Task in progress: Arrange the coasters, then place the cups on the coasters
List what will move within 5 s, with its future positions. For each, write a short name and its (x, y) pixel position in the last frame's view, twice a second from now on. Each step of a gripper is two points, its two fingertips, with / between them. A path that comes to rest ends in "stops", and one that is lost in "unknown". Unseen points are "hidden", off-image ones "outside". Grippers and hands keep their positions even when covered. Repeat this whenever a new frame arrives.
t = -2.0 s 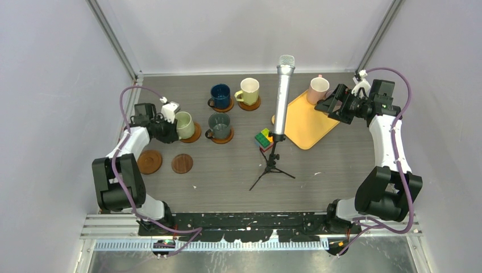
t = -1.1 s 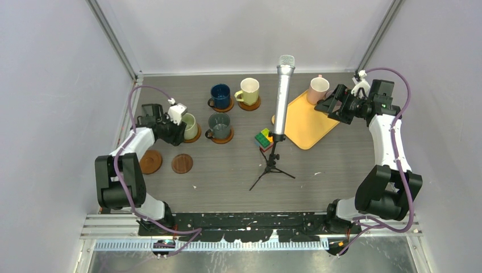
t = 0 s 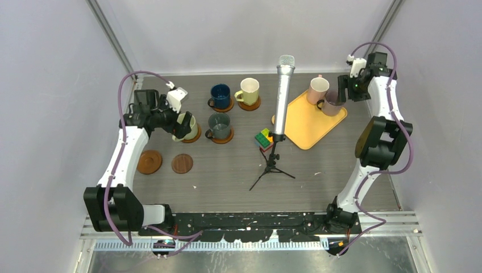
mauve mug: (331, 103) (331, 103) (329, 104) (314, 108) (298, 108) (294, 108) (292, 110) (289, 112) (286, 114) stops
pink mug: (318, 90) (318, 90) (317, 90) (315, 90) (314, 89) (314, 89) (318, 92) (324, 95) (326, 102) (327, 106) (327, 107)
robot's left gripper: (175, 118)/(190, 130) (178, 119)/(194, 130) (179, 119)/(195, 130) (190, 120)/(204, 133) (214, 117)/(226, 132) (224, 117)/(235, 132) (224, 116)/(235, 132) (228, 116)/(238, 131) (236, 113)/(245, 129) (257, 104)/(261, 121) (267, 97)/(268, 114)
robot's right gripper: (338, 102)/(354, 100) (343, 91)/(357, 97) (332, 95)/(341, 103) (319, 103)/(328, 111) (294, 107)/(303, 113) (300, 104)/(308, 107) (293, 96)/(302, 98) (289, 101)/(295, 102) (289, 106)/(294, 106) (284, 108)/(289, 108) (284, 107)/(289, 106)

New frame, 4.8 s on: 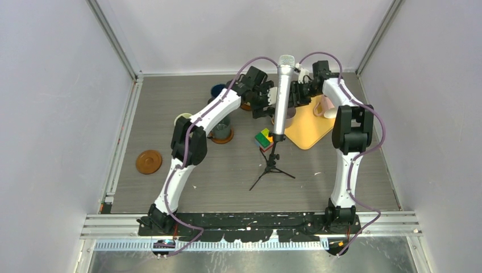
mauve mug: (284, 115) (284, 115) (285, 115) (286, 115) (284, 108) (269, 74) (201, 95) (153, 117) (143, 140) (139, 152) (141, 156)
robot's left gripper: (264, 99)/(266, 116) (269, 103)/(269, 120) (272, 110)/(272, 121) (275, 115)/(275, 117) (274, 116)/(275, 118) (258, 82)/(260, 84) (172, 88)/(175, 90) (141, 139)/(144, 140) (129, 160)/(131, 161) (128, 165)/(130, 166) (133, 168)/(135, 169)
robot's right gripper: (284, 107)/(289, 107) (287, 104)/(294, 104) (317, 88)/(324, 90) (326, 95)/(334, 99) (330, 102)/(342, 109) (329, 105)/(340, 113) (325, 108)/(335, 116) (321, 110)/(332, 118) (321, 114)/(332, 122) stops

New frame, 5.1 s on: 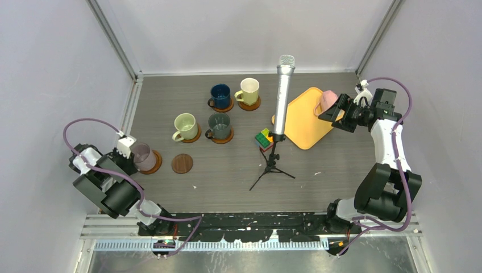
pink mug: (328, 104) (328, 104) (328, 104) (328, 104) (328, 103) (326, 102) (324, 100) (323, 100) (317, 97) (302, 94) (292, 93)
robot's left gripper: (134, 168)/(136, 170) (133, 166)/(137, 169) (127, 151)/(138, 160) (146, 137)/(158, 147) (153, 133)/(165, 143) (158, 131)/(170, 141) (161, 129)/(173, 140) (171, 124)/(182, 136) (208, 97)/(215, 111) (241, 98)/(242, 110) (255, 96)/(254, 107)
robot's right gripper: (320, 117)/(332, 124) (320, 117)/(332, 124) (320, 117)/(332, 124) (328, 113)/(342, 120) (333, 115)/(346, 119) (333, 107)/(346, 107) (329, 106)/(340, 103) (333, 102)/(334, 102) (326, 101)/(327, 102) (307, 101)/(308, 101) (293, 101)/(294, 102)

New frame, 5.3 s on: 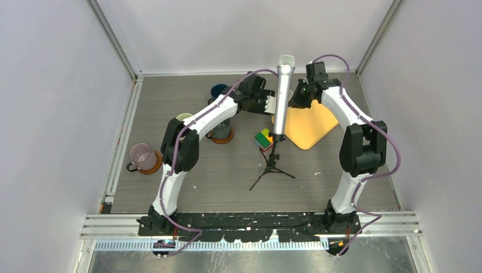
robot's left gripper: (262, 97)/(261, 107) (270, 101)/(269, 107) (270, 101)/(270, 105) (271, 102)/(271, 106) (271, 103)/(271, 107) (265, 107)/(266, 110) (268, 106)/(268, 109) (270, 106)/(271, 109) stops
robot's right gripper: (290, 105)/(291, 105) (289, 106)/(290, 107) (289, 106)/(290, 106) (290, 106)/(292, 107) (289, 96)/(301, 103) (307, 77)/(318, 87) (297, 94)/(304, 102) (290, 101)/(296, 109) (285, 111)/(285, 111) stops

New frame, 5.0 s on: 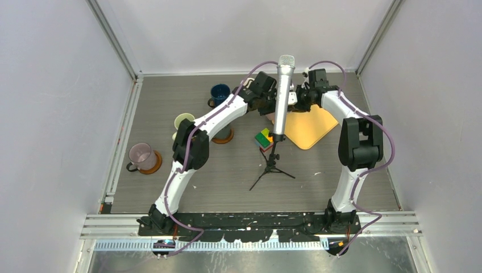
pink mug: (280, 110) (281, 110) (282, 110) (283, 98) (267, 84) (229, 58) (183, 105) (174, 132) (175, 148) (176, 157) (177, 157)
robot's left gripper: (272, 106)/(273, 112) (272, 104)/(273, 110) (271, 108)/(271, 111) (271, 103)/(272, 105) (256, 91)/(257, 93) (223, 67)/(225, 68) (173, 111)/(175, 113) (166, 159)/(168, 161) (169, 167)/(171, 169) stops
robot's right gripper: (287, 110)/(288, 110) (288, 108)/(289, 108) (286, 108)/(291, 110) (303, 85)/(315, 94) (313, 83)/(323, 93) (311, 93)/(320, 103) (307, 105)/(316, 115) (308, 108)/(317, 117) stops

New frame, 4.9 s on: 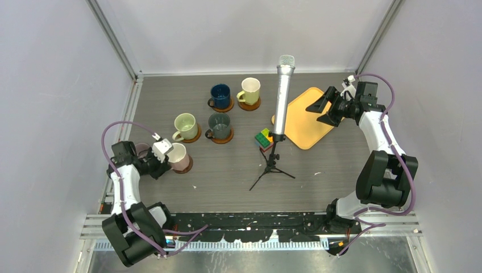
orange-yellow tray: (310, 118) (310, 118) (310, 118) (310, 118) (310, 118) (310, 118) (310, 118) (311, 116) (317, 105) (319, 97) (319, 97)
robot's left gripper: (168, 164)/(170, 166) (167, 163)/(170, 167) (163, 161)/(173, 174) (153, 148)/(167, 165) (160, 134)/(174, 150) (171, 135)/(185, 148) (172, 133)/(186, 147) (172, 133)/(187, 147) (174, 133)/(188, 146) (173, 132)/(188, 141) (167, 105)/(186, 109)
robot's right gripper: (307, 109)/(317, 119) (307, 109)/(317, 119) (307, 109)/(317, 119) (307, 110)/(317, 119) (312, 124)/(325, 129) (318, 139)/(326, 129) (323, 145)/(326, 133) (321, 138)/(324, 130) (317, 126)/(320, 122) (309, 118)/(318, 110) (321, 97)/(338, 94)

